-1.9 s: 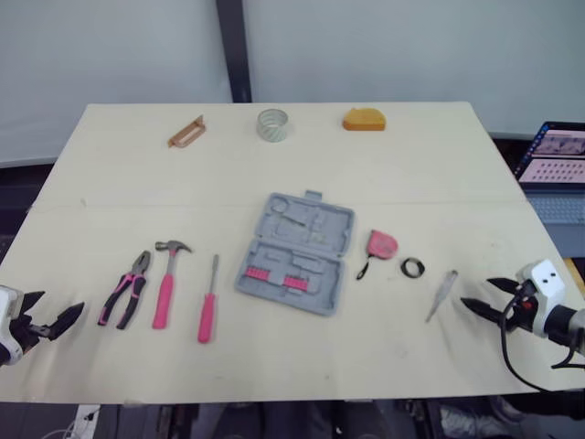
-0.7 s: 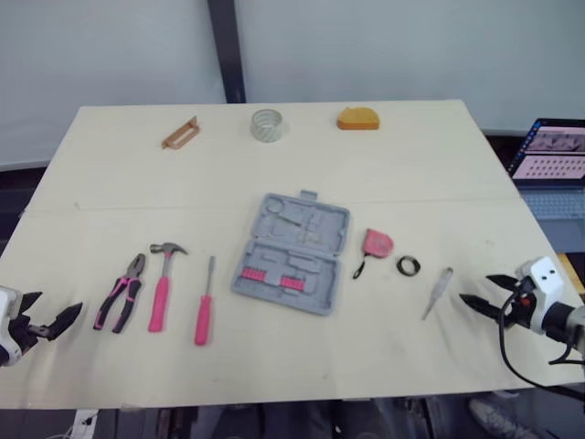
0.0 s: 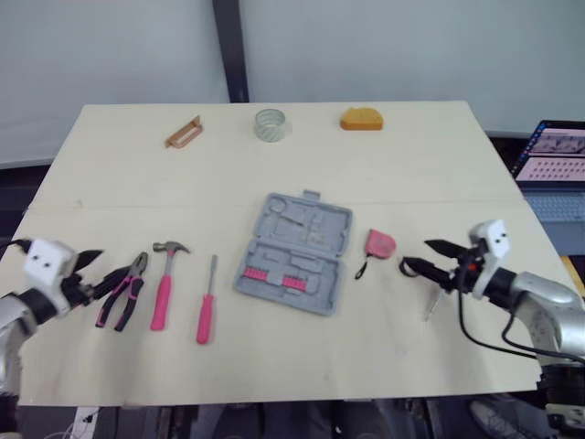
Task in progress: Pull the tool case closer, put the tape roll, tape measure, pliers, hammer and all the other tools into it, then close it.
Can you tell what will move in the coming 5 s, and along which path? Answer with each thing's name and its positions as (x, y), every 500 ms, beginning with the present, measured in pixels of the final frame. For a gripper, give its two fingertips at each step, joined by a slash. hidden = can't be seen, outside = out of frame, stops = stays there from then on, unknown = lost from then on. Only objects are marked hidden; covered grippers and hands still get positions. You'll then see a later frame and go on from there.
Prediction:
grey plastic tool case: (294, 254) (292, 253) (292, 253) (291, 253) (291, 260) (290, 276) (289, 293) (289, 308) (289, 323) (290, 336) (291, 345)
pink-handled screwdriver: (207, 302) (205, 303) (205, 303) (205, 303) (205, 303) (205, 303) (205, 305) (205, 309) (205, 312) stops
left gripper: (103, 252)/(131, 267) (209, 235)/(207, 240) (240, 236)/(239, 240) (253, 234)/(250, 240) (254, 243)/(251, 248) (252, 262)/(248, 267) (248, 282)/(244, 287) (246, 297)/(241, 302) (244, 313)/(239, 318) (244, 325)/(238, 331) (244, 334)/(239, 339)
right gripper: (424, 241)/(403, 260) (361, 256)/(358, 260) (346, 256)/(344, 260) (341, 259)/(339, 262) (337, 261)/(337, 264) (335, 273)/(336, 276) (335, 288)/(337, 291) (335, 300)/(337, 304) (335, 312)/(337, 316) (337, 324)/(339, 328) (338, 334)/(340, 338)

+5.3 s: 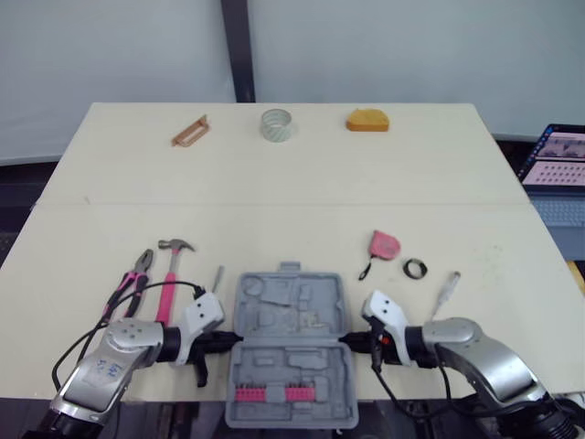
left gripper: (244, 338)/(239, 343) (243, 342)/(238, 347) (242, 344)/(238, 348) (239, 343)/(235, 348) (213, 329)/(210, 333) (75, 324)/(104, 333) (103, 296)/(135, 313) (179, 260)/(202, 287) (253, 240)/(270, 275) (313, 242)/(324, 285) (319, 245)/(331, 289)
right gripper: (338, 338)/(340, 342) (338, 342)/(340, 346) (338, 344)/(340, 348) (343, 343)/(343, 347) (371, 326)/(371, 330) (464, 301)/(446, 313) (463, 284)/(443, 298) (437, 268)/(419, 282) (417, 259)/(403, 274) (409, 261)/(401, 277) (409, 266)/(397, 278)

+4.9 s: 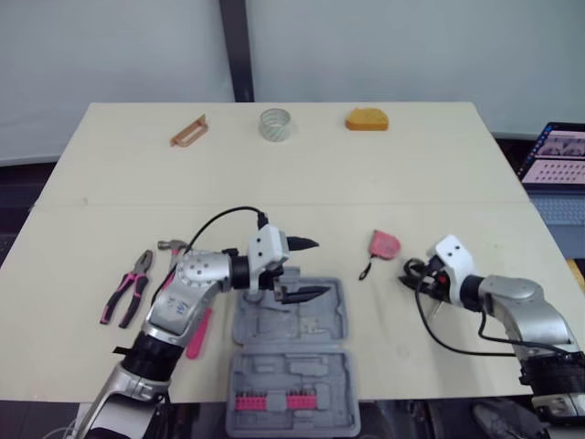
black tape roll: (415, 268) (415, 268) (411, 268) (384, 267) (309, 276) (257, 285) (245, 289) stops
left gripper: (319, 244)/(331, 288) (321, 249)/(331, 294) (322, 251)/(332, 295) (282, 258)/(293, 301) (233, 273)/(247, 314) (206, 279)/(224, 319) (201, 278)/(221, 316) stops
right gripper: (409, 265)/(398, 278) (409, 268)/(397, 277) (406, 267)/(401, 271) (379, 269)/(375, 273) (305, 279)/(301, 283) (253, 287)/(248, 292) (240, 290)/(236, 296) stops

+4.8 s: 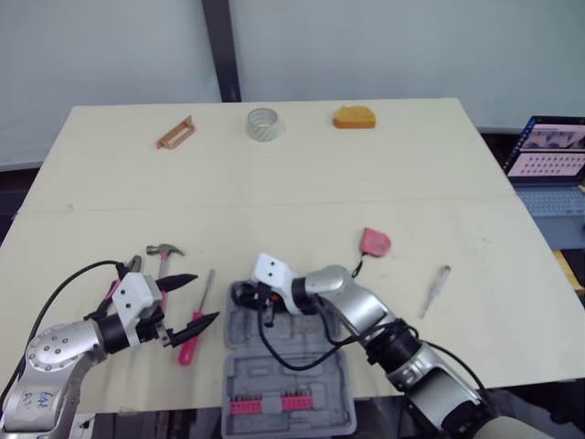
right gripper: (240, 294)/(237, 300) (238, 292)/(234, 304) (237, 285)/(229, 315) (235, 281)/(230, 298) (232, 277)/(231, 282) (230, 278)/(229, 283) (230, 275)/(229, 280) (228, 277)/(227, 282) (226, 283)/(226, 288) (225, 285)/(224, 290) (227, 280)/(226, 285)

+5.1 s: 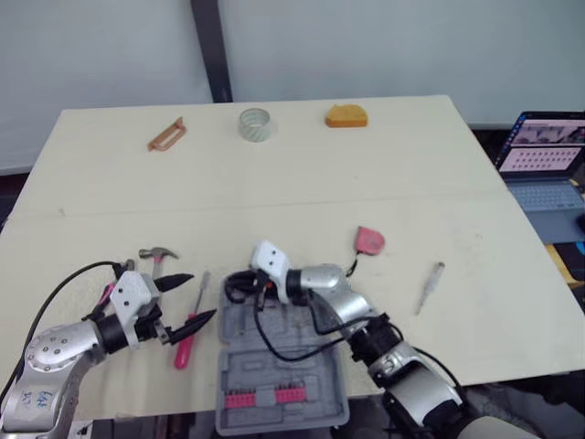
black tape roll: (238, 291) (241, 290) (242, 290) (242, 290) (242, 290) (242, 290) (242, 290) (241, 290) hidden (251, 285) (252, 285)
pink tape measure: (369, 241) (373, 242) (374, 242) (374, 242) (374, 242) (373, 242) (374, 241) (373, 241) (373, 250) (377, 288) (381, 321)
pink-handled screwdriver: (193, 322) (195, 320) (197, 319) (197, 319) (197, 319) (197, 319) (197, 319) (196, 320) (198, 318) (203, 315) (205, 313)
left gripper: (194, 275)/(217, 310) (95, 293)/(129, 318) (23, 316)/(64, 332) (64, 309)/(101, 328) (169, 278)/(194, 309) (273, 248)/(288, 290) (296, 241)/(308, 286) (295, 241)/(309, 285) (293, 247)/(305, 292) (287, 269)/(293, 316) (283, 287)/(284, 336)
right gripper: (228, 279)/(227, 284) (376, 270)/(362, 289) (471, 277)/(449, 296) (468, 279)/(444, 294) (425, 272)/(400, 285) (382, 265)/(357, 276) (364, 255)/(341, 268) (361, 251)/(354, 260) (370, 268)/(367, 274) (380, 312)/(377, 316) (384, 348)/(382, 352)

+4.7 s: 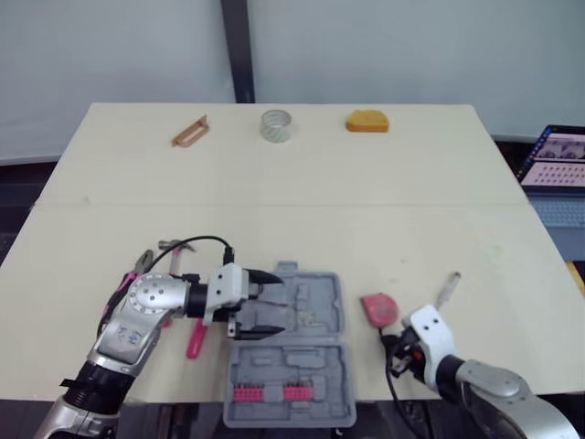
pink tape measure: (380, 310) (381, 329) (381, 336) (381, 336) (381, 337) (382, 338) (382, 337) (375, 324) (357, 294) (336, 289) (325, 287)
left gripper: (283, 281)/(285, 329) (283, 291)/(283, 341) (283, 294)/(283, 343) (282, 302)/(279, 354) (283, 306)/(279, 359) (285, 306)/(282, 360) (286, 306)/(282, 360) (282, 298)/(281, 350) (271, 276)/(279, 325) (271, 272)/(281, 318) (271, 270)/(282, 316)
right gripper: (384, 336)/(381, 339) (385, 356)/(382, 360) (385, 365)/(378, 371) (399, 334)/(396, 367) (393, 317)/(399, 362) (379, 317)/(392, 360) (377, 318)/(388, 358) (370, 306)/(377, 343) (357, 275)/(356, 312) (340, 273)/(339, 307) (329, 272)/(329, 305)

